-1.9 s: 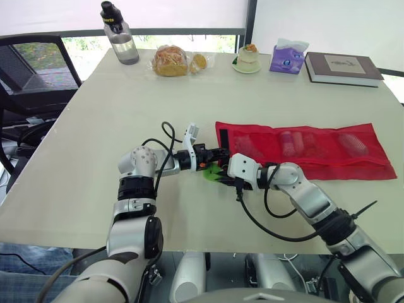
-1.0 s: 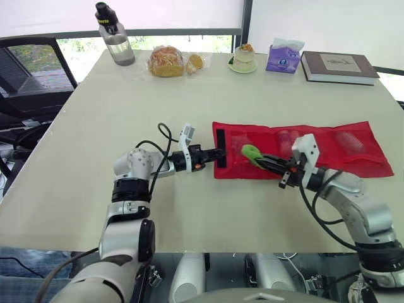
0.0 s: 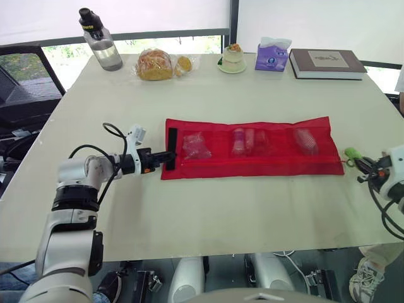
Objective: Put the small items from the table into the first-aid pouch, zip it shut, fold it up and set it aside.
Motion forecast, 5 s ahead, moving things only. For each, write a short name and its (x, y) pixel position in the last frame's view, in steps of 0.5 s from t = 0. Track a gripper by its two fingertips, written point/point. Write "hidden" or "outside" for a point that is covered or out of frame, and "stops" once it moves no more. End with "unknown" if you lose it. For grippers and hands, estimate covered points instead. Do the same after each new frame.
red first-aid pouch: (252, 149) (247, 148) (238, 147) (239, 147) (236, 147) (235, 147) (240, 149) (253, 156) (252, 164) (237, 167) (240, 166)
green plush ring zipper pull: (355, 156) (356, 160) (348, 162) (349, 164) (346, 163) (343, 160) (339, 157) (332, 142) (298, 140) (254, 172) (253, 173)
left gripper: (175, 155)/(175, 157) (171, 154)/(171, 157) (166, 149)/(166, 152) (169, 124)/(181, 137) (202, 119)/(210, 147) (217, 126)/(221, 159) (223, 129)/(226, 163) (222, 125)/(225, 158) (220, 124)/(224, 156) (215, 127)/(222, 157) (186, 153)/(198, 172)
right gripper: (353, 160)/(357, 157) (364, 157)/(374, 153) (337, 161)/(361, 160) (316, 169)/(337, 174) (310, 160)/(318, 159) (304, 151)/(308, 148) (306, 152)/(309, 149) (314, 155)/(318, 152) (297, 162)/(300, 159) (266, 194)/(274, 181) (264, 182)/(274, 156)

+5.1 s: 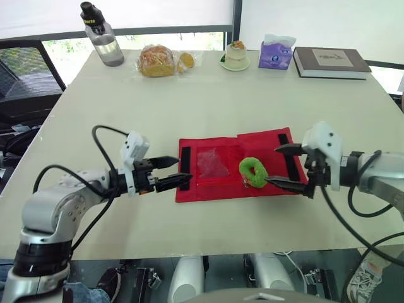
red first-aid pouch: (241, 165) (243, 166) (243, 165) (228, 163) (223, 158) (229, 153) (239, 154) (249, 155) (258, 155) (259, 158) (261, 159)
green plush ring zipper pull: (253, 172) (254, 172) (256, 173) (239, 172) (232, 165) (235, 169) (237, 171) (240, 173) (242, 175) stops
left gripper: (179, 160)/(193, 176) (165, 176)/(179, 179) (179, 172)/(185, 175) (171, 168)/(172, 170) (172, 148)/(172, 150) (184, 134)/(184, 137) (208, 135)/(208, 138) (232, 137)/(232, 139) (259, 145)/(259, 148) (271, 150)/(276, 155) (279, 153)/(288, 162)
right gripper: (264, 179)/(274, 150) (275, 153)/(283, 121) (276, 169)/(283, 133) (276, 179)/(283, 142) (252, 163)/(257, 137) (245, 161)/(246, 158) (260, 155)/(261, 152) (275, 149)/(276, 147) (295, 151)/(297, 148) (305, 154)/(307, 152) (320, 165)/(323, 161)

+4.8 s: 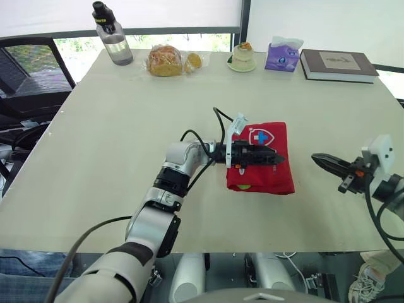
left gripper: (278, 152)/(285, 159) (280, 154)/(291, 167) (283, 163)/(285, 166) (280, 154)/(282, 156) (281, 173)/(281, 175) (278, 172)/(278, 175) (267, 145)/(268, 148) (257, 118)/(258, 120) (225, 112)/(230, 125) (187, 111)/(196, 139) (189, 120)/(197, 153)
right gripper: (311, 157)/(312, 155) (333, 179)/(338, 172) (330, 191)/(348, 170) (329, 191)/(347, 170) (327, 194)/(344, 173) (325, 196)/(343, 175) (325, 196)/(343, 175) (325, 195)/(343, 174) (313, 184)/(331, 167) (299, 171)/(315, 159) (280, 172)/(291, 166)

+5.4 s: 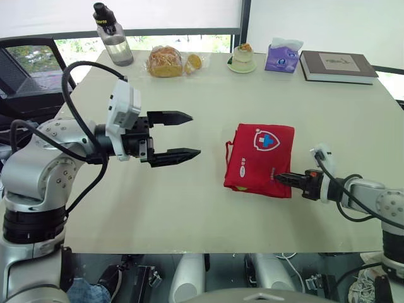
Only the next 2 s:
red first-aid pouch: (260, 160) (292, 118) (329, 98) (328, 100) (326, 100)
green plush ring zipper pull: (242, 177) (269, 121) (305, 91) (304, 92) (302, 93)
left gripper: (193, 119)/(201, 151) (200, 99)/(213, 130) (203, 92)/(220, 118) (191, 109)/(209, 130) (168, 155)/(187, 170)
right gripper: (273, 177)/(276, 175) (294, 127)/(297, 126) (324, 99)/(327, 97) (314, 113)/(332, 111) (301, 163)/(327, 152)

